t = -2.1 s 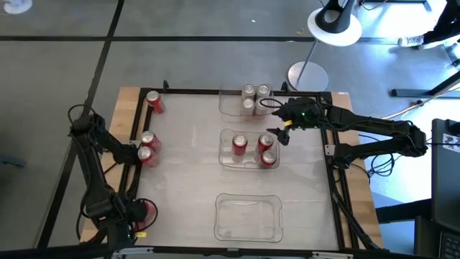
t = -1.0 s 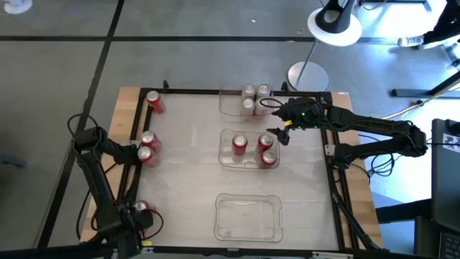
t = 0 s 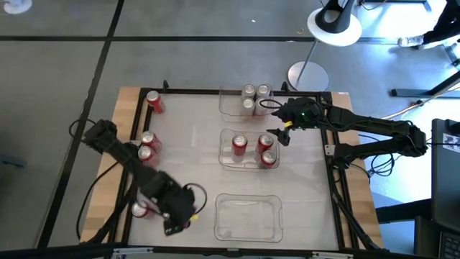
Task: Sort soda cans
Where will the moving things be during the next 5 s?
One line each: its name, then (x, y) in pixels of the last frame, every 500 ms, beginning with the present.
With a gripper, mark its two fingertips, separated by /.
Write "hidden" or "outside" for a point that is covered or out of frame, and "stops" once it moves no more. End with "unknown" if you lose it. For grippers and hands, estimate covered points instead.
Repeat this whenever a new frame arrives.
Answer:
red soda can: (181, 219) (208, 174) (227, 148) (235, 155) (240, 157) (243, 158) (244, 159) stops
robot's left gripper: (173, 207)/(176, 223) (201, 162)/(204, 177) (223, 140)/(226, 154) (227, 148)/(228, 162) (231, 147)/(232, 164) (231, 146)/(233, 163) (240, 145)/(242, 163) (241, 143)/(242, 161) (236, 141)/(238, 158) (233, 151)/(236, 167) (234, 153)/(238, 168)
robot's right gripper: (267, 130)/(272, 115) (267, 130)/(272, 115) (267, 130)/(272, 115) (267, 130)/(273, 115) (267, 129)/(272, 115) (267, 129)/(272, 115) (267, 129)/(272, 115) (266, 133)/(271, 119) (266, 136)/(270, 121) (264, 134)/(267, 119) (261, 137)/(264, 123)

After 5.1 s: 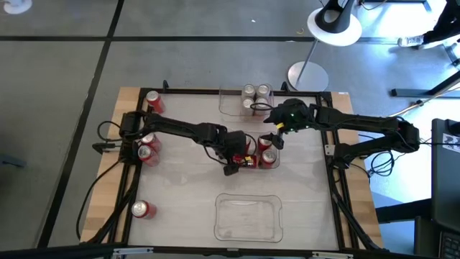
red soda can: (245, 161) (245, 161) (245, 161) (246, 162) (243, 162) (239, 161) (236, 161) (237, 148) (239, 134) (240, 129) (239, 136)
red soda can: (264, 145) (264, 145) (264, 145) (264, 146) (262, 149) (260, 151) stops
red soda can: (267, 160) (267, 160) (267, 160) (267, 161) (264, 163) (262, 165) stops
clear plastic tray: (249, 150) (249, 150) (249, 150) (248, 150) (246, 152) (243, 154) stops
robot's left gripper: (234, 153)/(238, 168) (235, 149)/(238, 164) (233, 153)/(236, 168) (232, 148)/(236, 163) (234, 158)/(234, 173) (233, 161)/(234, 173) (229, 158)/(230, 171) (229, 146)/(230, 160) (236, 129)/(238, 143) (241, 122)/(243, 136) (240, 123)/(243, 138)
robot's right gripper: (261, 137)/(264, 123) (261, 137)/(264, 123) (261, 137)/(264, 123) (261, 138)/(264, 123) (261, 137)/(264, 123) (261, 138)/(265, 123) (261, 137)/(264, 123) (258, 135)/(259, 120) (252, 136)/(249, 120) (239, 133)/(237, 115) (237, 132)/(234, 118)

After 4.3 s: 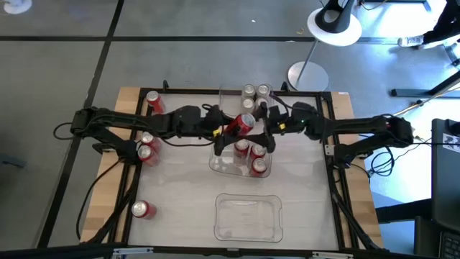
red soda can: (240, 126) (239, 133) (239, 140) (238, 147) (233, 158) (232, 161) stops
robot's left gripper: (240, 121)/(243, 135) (241, 123)/(243, 137) (230, 124)/(234, 140) (205, 129)/(211, 146) (204, 136)/(210, 153) (204, 136)/(210, 154) (204, 136)/(210, 154) (204, 136)/(209, 154) (202, 125)/(210, 141) (175, 99)/(189, 110) (152, 90)/(168, 96)
robot's right gripper: (243, 138)/(240, 121) (237, 132)/(234, 116) (235, 135)/(232, 122) (229, 152)/(230, 138) (224, 161)/(228, 148) (223, 165)/(228, 153) (223, 169)/(228, 152) (227, 162)/(230, 146) (231, 162)/(234, 145) (231, 144)/(237, 127) (232, 144)/(237, 128)

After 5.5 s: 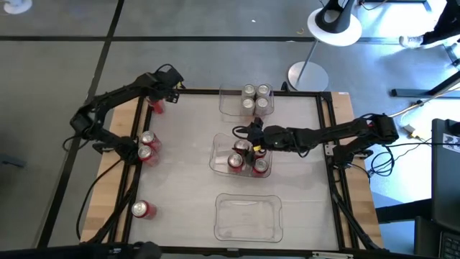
red soda can: (155, 102) (155, 102) (154, 103) (155, 103) (157, 105) (161, 107) (166, 109) (172, 112) (190, 128) (209, 165) (223, 197)
robot's left gripper: (148, 88)/(164, 93) (147, 92)/(163, 96) (147, 95)/(162, 101) (150, 98)/(164, 105) (151, 98)/(165, 107) (158, 103)/(172, 110) (165, 105)/(178, 112) (169, 107)/(179, 113) (183, 114)/(192, 124) (201, 155)/(207, 168) (222, 192)/(225, 208)
robot's right gripper: (232, 148)/(236, 131) (233, 153)/(235, 136) (233, 154)/(235, 138) (233, 156)/(235, 139) (233, 156)/(235, 139) (233, 155)/(235, 139) (233, 155)/(235, 139) (236, 157)/(238, 140) (252, 171)/(254, 155) (261, 194)/(261, 176) (266, 200)/(266, 182)

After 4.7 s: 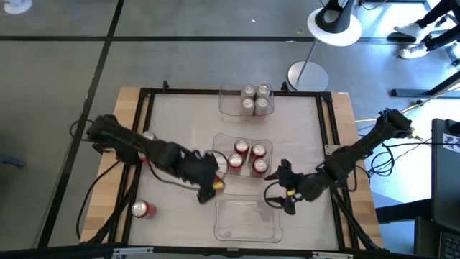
red soda can: (215, 183) (229, 207) hidden hidden (226, 213) stops
robot's left gripper: (210, 172)/(215, 187) (227, 198)/(230, 215) (229, 201)/(231, 217) (228, 197)/(230, 216) (210, 190)/(214, 210) (173, 188)/(179, 208) (166, 188)/(173, 209) (136, 192)/(147, 211) (134, 196)/(146, 213) (137, 200)/(146, 218) (139, 203)/(149, 220)

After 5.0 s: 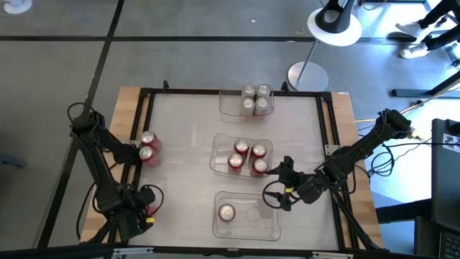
red soda can: (144, 210) (160, 211) (188, 211) (225, 210) (256, 209) (253, 206) (247, 204) hidden hidden hidden hidden
robot's left gripper: (139, 203)/(149, 220) (148, 210)/(155, 222) (190, 188)/(195, 202) (235, 190)/(237, 207) (252, 191)/(252, 209) (259, 190)/(260, 208) (247, 194)/(249, 210) (247, 195)/(248, 211) (247, 195)/(247, 212) (246, 194)/(246, 214) (234, 181)/(235, 203)
robot's right gripper: (263, 192)/(266, 174) (265, 197)/(266, 178) (264, 199)/(264, 181) (268, 209)/(266, 201) (265, 210)/(265, 208) (270, 204)/(270, 204) (277, 201)/(277, 201) stops

